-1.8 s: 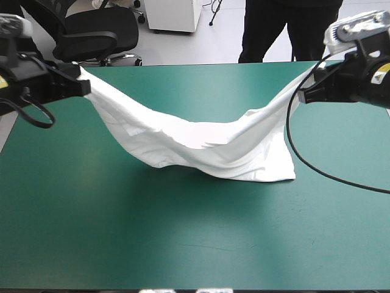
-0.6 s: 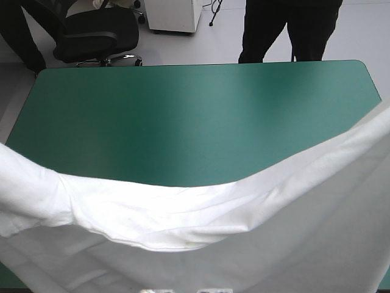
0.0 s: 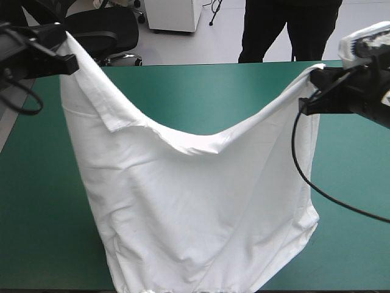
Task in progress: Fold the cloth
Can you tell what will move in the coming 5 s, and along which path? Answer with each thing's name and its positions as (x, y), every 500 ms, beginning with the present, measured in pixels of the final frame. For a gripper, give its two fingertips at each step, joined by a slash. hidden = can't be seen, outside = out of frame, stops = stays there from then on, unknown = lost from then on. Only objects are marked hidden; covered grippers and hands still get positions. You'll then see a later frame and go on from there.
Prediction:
white T-shirt: (191, 192) (198, 193) (200, 196) (200, 198) (200, 198) (200, 198) (200, 198) (200, 198) (200, 198) (197, 198) (164, 181)
left gripper: (63, 42)/(66, 35) (115, 55)/(115, 51) (126, 67)/(127, 64) (134, 83)/(135, 72) (130, 90)/(132, 72) (109, 125)/(114, 105) (105, 175)/(111, 154) (117, 211)/(122, 194) (124, 211)/(126, 205) (101, 212)/(104, 209) (75, 158)/(77, 155)
right gripper: (314, 81)/(311, 76) (282, 84)/(280, 79) (270, 96)/(269, 93) (267, 101)/(263, 91) (286, 95)/(279, 79) (304, 98)/(297, 79) (310, 104)/(303, 83) (313, 106)/(306, 85) (313, 106)/(306, 84) stops

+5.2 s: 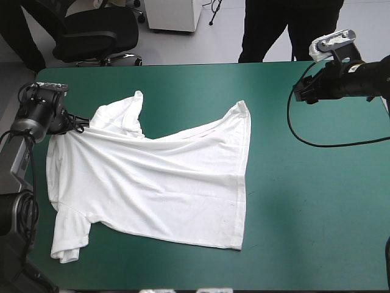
white T-shirt: (149, 173) (117, 156) (119, 157) stops
left gripper: (62, 132)/(64, 129) (34, 112)/(36, 109) (54, 115)/(57, 101) (79, 117)/(83, 94) (123, 177)/(134, 156) (164, 223)/(179, 206) (177, 238)/(188, 226) (186, 229)/(190, 225) (188, 226)/(191, 223) stops
right gripper: (312, 102)/(305, 81) (306, 101)/(299, 80) (307, 102)/(300, 81) (309, 104)/(302, 83) (313, 104)/(307, 82) (313, 103)/(307, 82) (313, 103)/(307, 82) (303, 107)/(294, 88) (253, 112)/(244, 96) (231, 107)/(222, 92) (220, 113)/(212, 100)

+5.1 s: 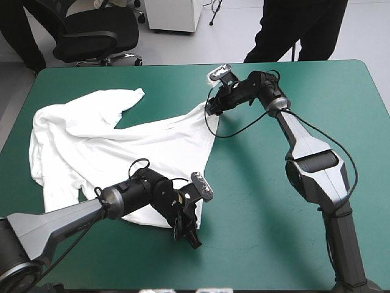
white T-shirt: (121, 157) (121, 157) (122, 157) (155, 136) (182, 119) (188, 105) (196, 108) (203, 122) (204, 89) (206, 54) (198, 55)
left gripper: (191, 228)/(194, 225) (191, 228)/(194, 225) (194, 220)/(197, 216) (185, 155)/(189, 151) outside outside outside outside outside outside (114, 20)/(116, 17)
right gripper: (219, 114)/(211, 101) (216, 113)/(214, 110) (219, 114)/(217, 111) (254, 57)/(251, 53) outside outside outside outside outside outside (301, 17)/(300, 14)

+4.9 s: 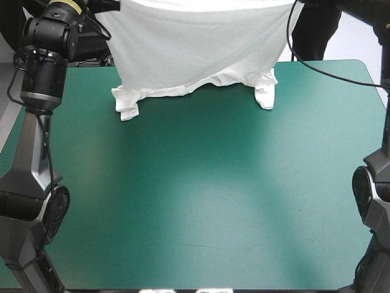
white T-shirt: (197, 46) (200, 92) (201, 116) (196, 151) (197, 170) (197, 173) stops
left gripper: (114, 4)/(115, 1) (116, 88)/(117, 84) (112, 147)/(114, 143) (103, 216)/(105, 211) (102, 243)/(104, 237) (101, 254)/(103, 238) (93, 217)/(96, 195) (100, 177)/(103, 156) (113, 150)/(115, 134) (118, 151)/(120, 135) (121, 151)/(123, 138)
right gripper: (303, 3)/(302, 0) (293, 75)/(291, 71) (288, 148)/(286, 145) (294, 204)/(292, 200) (297, 236)/(295, 230) (301, 242)/(293, 225) (303, 204)/(295, 184) (300, 172)/(293, 151) (295, 154)/(289, 133) (292, 150)/(286, 130) (286, 141)/(281, 123)

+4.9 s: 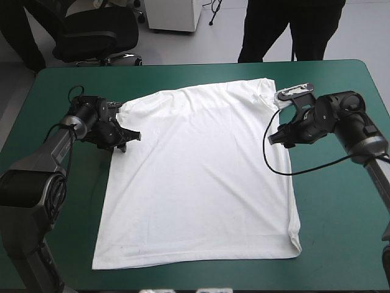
white T-shirt: (197, 175) (197, 175) (197, 175) (197, 175) (195, 161) (195, 151) (199, 147) (203, 143) (200, 124) (193, 94) (200, 127)
left gripper: (122, 151)/(123, 136) (120, 150)/(121, 146) (120, 150)/(121, 146) (120, 150)/(121, 146) (107, 122)/(109, 118) (96, 102)/(98, 97) (87, 94)/(88, 89) (77, 86)/(79, 81) (85, 75)/(87, 70) (104, 62)/(106, 57) (112, 106)/(114, 102)
right gripper: (289, 146)/(283, 128) (278, 124)/(273, 109) (274, 138)/(271, 124) (274, 136)/(273, 132) (283, 109)/(281, 105) (292, 88)/(290, 84) (300, 77)/(298, 72) (309, 65)/(306, 60) (304, 57)/(301, 52) (290, 51)/(288, 46) (282, 103)/(280, 100)

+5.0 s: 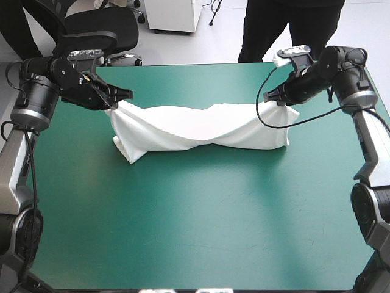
white T-shirt: (200, 128) (203, 141) (204, 164) (203, 172) stops
left gripper: (113, 107)/(115, 103) (120, 167)/(122, 164) (113, 211)/(115, 207) (107, 222)/(110, 217) (97, 183)/(101, 166) (92, 158)/(96, 133) (92, 157)/(96, 133) (93, 157)/(96, 132) (93, 157)/(95, 131) (93, 157)/(95, 131) (92, 160)/(95, 136)
right gripper: (282, 105)/(280, 101) (289, 154)/(287, 150) (297, 202)/(295, 199) (301, 212)/(299, 207) (311, 188)/(306, 172) (312, 179)/(306, 160) (305, 191)/(301, 174) (304, 185)/(302, 178) (285, 175)/(284, 171) (273, 179)/(270, 171) (288, 174)/(282, 160)

